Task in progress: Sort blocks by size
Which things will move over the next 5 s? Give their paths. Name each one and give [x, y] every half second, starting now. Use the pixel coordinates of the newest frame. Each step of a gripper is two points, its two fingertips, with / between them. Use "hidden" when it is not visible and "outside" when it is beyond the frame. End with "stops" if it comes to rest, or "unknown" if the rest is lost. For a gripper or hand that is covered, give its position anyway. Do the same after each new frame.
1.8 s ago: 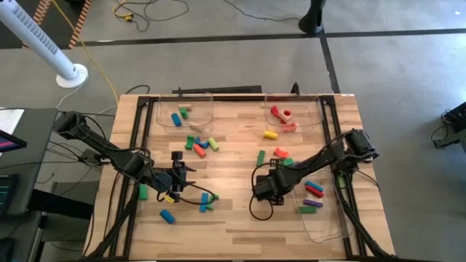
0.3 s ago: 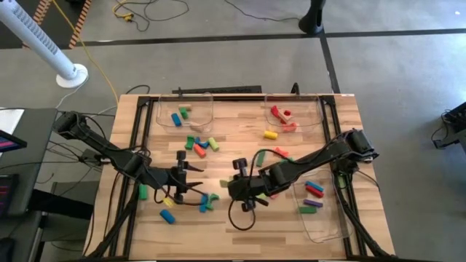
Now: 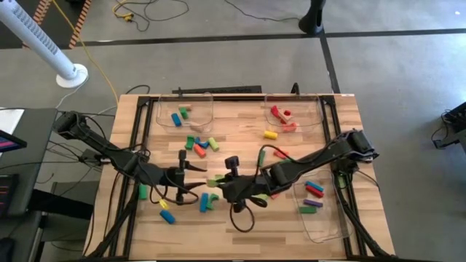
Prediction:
light green arch block: [215, 181] [210, 186] [210, 186] [208, 184] [207, 183] [206, 181] [206, 179] [206, 179] [205, 184] [199, 189] [190, 186]
robot's left gripper: [207, 172]/[206, 183] [208, 178]/[206, 189] [205, 180]/[203, 191] [205, 179]/[203, 192] [205, 176]/[203, 194] [209, 173]/[209, 191] [209, 177]/[209, 186] [209, 178]/[209, 186] [206, 184]/[205, 192] [200, 193]/[199, 200] [189, 186]/[187, 193]
robot's right gripper: [217, 185]/[216, 181] [212, 187]/[212, 183] [212, 188]/[212, 184] [212, 189]/[211, 185] [208, 185]/[208, 181] [207, 179]/[207, 175] [208, 180]/[208, 176] [210, 180]/[210, 176] [219, 178]/[221, 164] [216, 182]/[218, 166] [222, 163]/[224, 147]

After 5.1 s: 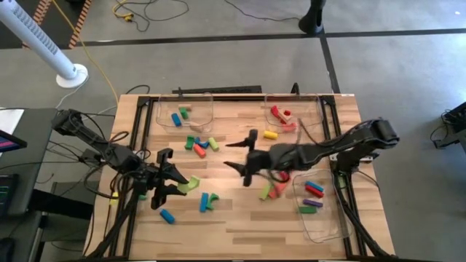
light green arch block: [189, 185] [195, 189] [196, 191] [201, 190] [207, 189] [209, 187] [210, 186] [210, 188] [210, 183] [225, 164] [258, 118]
robot's left gripper: [187, 186]/[186, 193] [194, 189]/[193, 197] [194, 191]/[192, 199] [200, 191]/[199, 199] [206, 189]/[205, 197] [207, 188]/[206, 195] [208, 186]/[207, 194] [209, 187]/[207, 196] [209, 183]/[206, 195] [196, 172]/[192, 185] [202, 185]/[197, 196]
robot's right gripper: [224, 163]/[226, 145] [219, 183]/[222, 165] [215, 189]/[218, 170] [212, 191]/[214, 173] [213, 192]/[214, 173] [213, 193]/[214, 175] [213, 192]/[214, 178] [213, 188]/[214, 178] [214, 185]/[215, 175] [227, 166]/[229, 157] [261, 120]/[266, 114]

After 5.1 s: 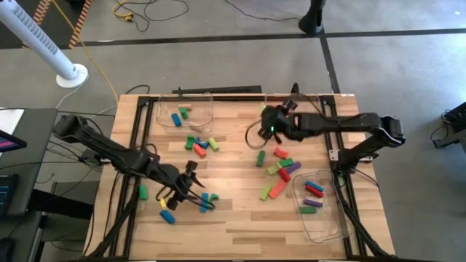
light green arch block: [265, 109] hidden hidden [301, 122] stops
blue cylinder block: [167, 216] [167, 216] [167, 216] [167, 216] [167, 216] [167, 216] [167, 216] [167, 216] [168, 216] [171, 217] [185, 206]
robot's left gripper: [204, 188]/[199, 198] [207, 191]/[202, 201] [207, 192]/[202, 202] [205, 191]/[201, 201] [205, 191]/[201, 201] [205, 191]/[201, 200] [196, 189]/[191, 200] [168, 214]/[162, 224] [167, 210]/[162, 219] [170, 211]/[167, 217] [184, 201]/[182, 206]
robot's right gripper: [266, 115]/[271, 109] [284, 109]/[290, 105] [290, 115]/[297, 111] [289, 114]/[297, 109] [278, 117]/[286, 110] [264, 166]/[267, 155] [261, 204]/[260, 191] [254, 208]/[254, 195] [253, 209]/[252, 196] [253, 209]/[252, 196] [249, 211]/[248, 198]

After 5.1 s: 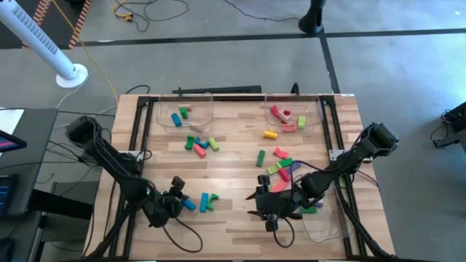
blue cylinder block: [188, 204] [206, 198] [211, 194] [211, 194] [212, 194] [211, 196] [209, 199] [209, 197] [209, 195] [209, 195] [208, 191]
robot's left gripper: [189, 198]/[186, 203] [208, 190]/[206, 195] [214, 189]/[211, 195] [214, 189]/[211, 195] [215, 190]/[212, 196] [216, 189]/[212, 195] [215, 191]/[211, 197] [211, 187]/[207, 194] [211, 188]/[207, 195] [211, 188]/[207, 195] [205, 190]/[201, 198]
robot's right gripper: [248, 212]/[246, 199] [227, 211]/[224, 200] [221, 204]/[219, 193] [217, 203]/[214, 191] [214, 202]/[211, 190] [213, 201]/[211, 191] [210, 205]/[208, 196] [213, 204]/[211, 196] [215, 204]/[213, 197] [216, 203]/[215, 196] [218, 204]/[217, 197]

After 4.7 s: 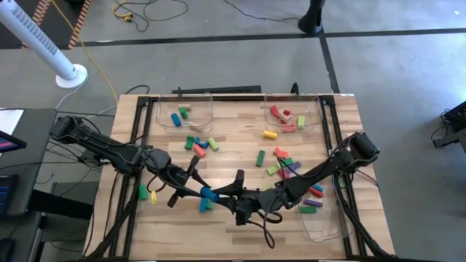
blue cylinder block: [210, 194] [206, 189] [201, 149] [196, 116] [194, 112] [191, 111] [191, 112] [191, 114] stops
robot's left gripper: [210, 188]/[206, 196] [204, 190]/[200, 197] [200, 144]/[201, 151] [192, 111]/[194, 116] [192, 111]/[193, 116] [187, 111]/[189, 116] [188, 111]/[190, 116] [188, 111]/[190, 116] [188, 109]/[191, 115] [194, 117]/[195, 127] [184, 168]/[182, 180]
robot's right gripper: [216, 203]/[215, 196] [219, 200]/[218, 193] [226, 197]/[225, 190] [227, 197]/[227, 189] [229, 197]/[229, 189] stops

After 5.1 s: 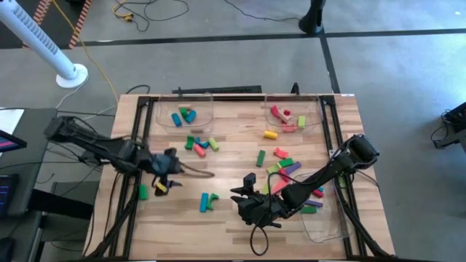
long blue rectangular block: [204, 202] [204, 202] [204, 202] [204, 201] [205, 199] [204, 196] [203, 192] stops
robot's left gripper: [184, 172]/[182, 184] [190, 191]/[189, 202] [199, 199]/[201, 211] [202, 203]/[206, 214] [198, 196]/[203, 206] [190, 189]/[194, 196] [192, 187]/[198, 199] [195, 185]/[200, 197] [198, 184]/[202, 197] [197, 185]/[201, 195] [199, 185]/[201, 192]
robot's right gripper: [232, 197]/[231, 189] [232, 199]/[231, 191] [238, 213]/[236, 205] [243, 225]/[242, 216] [247, 233]/[245, 223] [248, 234]/[246, 225] [248, 233]/[246, 224] [245, 226]/[244, 218] [243, 219]/[242, 211] [242, 213]/[241, 205] [240, 210]/[239, 201]

